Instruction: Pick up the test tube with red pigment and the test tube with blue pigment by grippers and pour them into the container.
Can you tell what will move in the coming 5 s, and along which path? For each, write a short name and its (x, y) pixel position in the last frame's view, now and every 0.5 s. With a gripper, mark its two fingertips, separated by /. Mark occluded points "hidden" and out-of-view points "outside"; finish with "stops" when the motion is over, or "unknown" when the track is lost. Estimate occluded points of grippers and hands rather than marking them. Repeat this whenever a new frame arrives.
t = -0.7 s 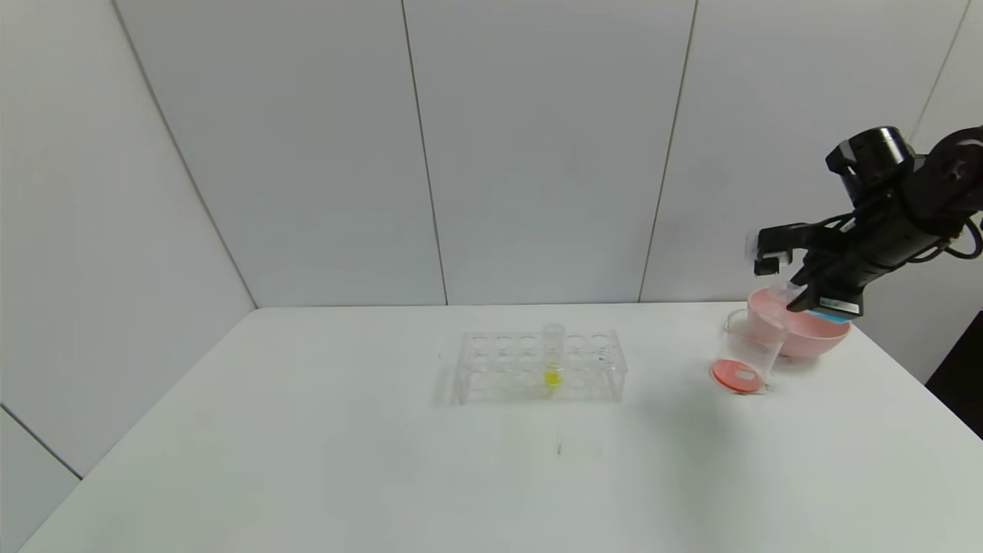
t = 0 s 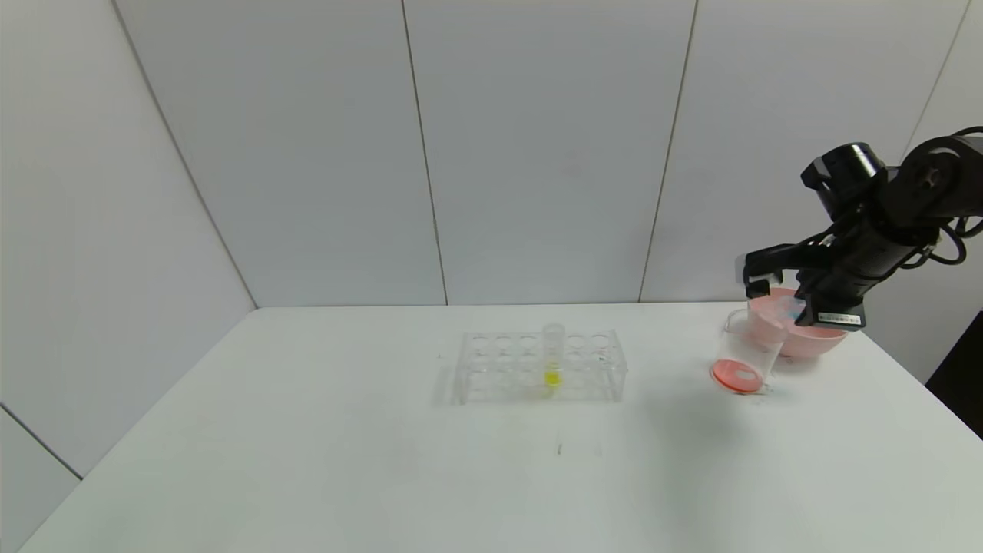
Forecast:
test tube with blue pigment: (817, 313) (818, 317) (821, 317) (827, 306) (834, 291) (834, 286) (827, 283) (818, 285) (824, 280) (843, 269) (881, 252)
robot's right gripper: (801, 320)/(799, 303) (799, 325)/(797, 309) (802, 322)/(798, 305) (813, 314)/(808, 297) (814, 298)/(806, 282) (814, 294)/(806, 278) (817, 288)/(810, 272) (797, 284)/(798, 267) (809, 277)/(820, 268) (842, 241)/(859, 241) (895, 236)/(913, 239)

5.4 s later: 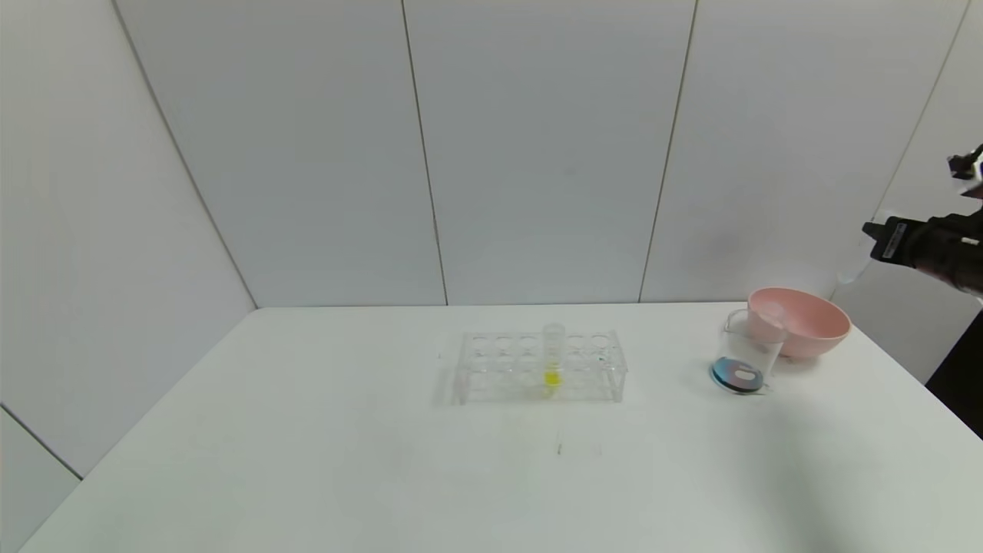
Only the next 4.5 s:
test tube with blue pigment: (865, 250) (836, 278) (807, 303) (783, 317) stops
robot's right gripper: (873, 229)/(891, 232) (831, 256)/(848, 259) (820, 261)/(854, 266) (794, 253)/(844, 260) (741, 244)/(800, 249) (823, 205)/(901, 211) outside outside outside (792, 493)/outside

